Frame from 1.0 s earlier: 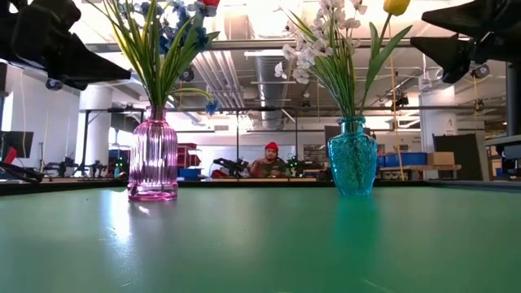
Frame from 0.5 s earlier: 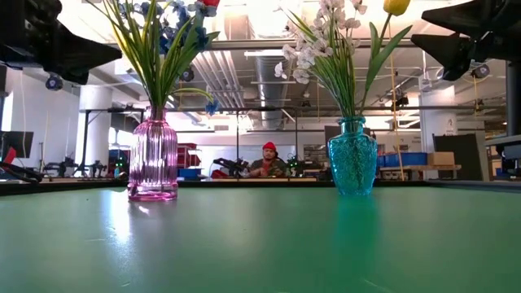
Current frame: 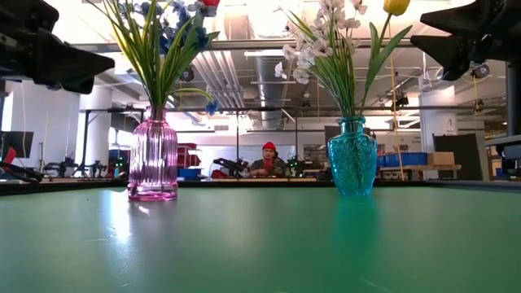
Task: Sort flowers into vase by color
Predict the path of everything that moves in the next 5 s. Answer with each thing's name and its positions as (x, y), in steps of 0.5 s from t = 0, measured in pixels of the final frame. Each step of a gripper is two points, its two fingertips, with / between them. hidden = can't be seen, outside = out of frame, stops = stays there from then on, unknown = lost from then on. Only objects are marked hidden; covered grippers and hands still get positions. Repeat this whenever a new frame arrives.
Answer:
robot's left gripper: (112, 66)/(112, 66) (117, 74)/(117, 74) (118, 81)/(118, 81) (118, 86)/(118, 86) (119, 91)/(119, 91) (119, 95)/(119, 95) stops
robot's right gripper: (418, 29)/(408, 47) (418, 29)/(408, 47) (418, 29)/(408, 47) (418, 29)/(408, 47) (418, 29)/(408, 47) (415, 65)/(407, 82) (414, 72)/(406, 85) (433, 68)/(412, 83) stops

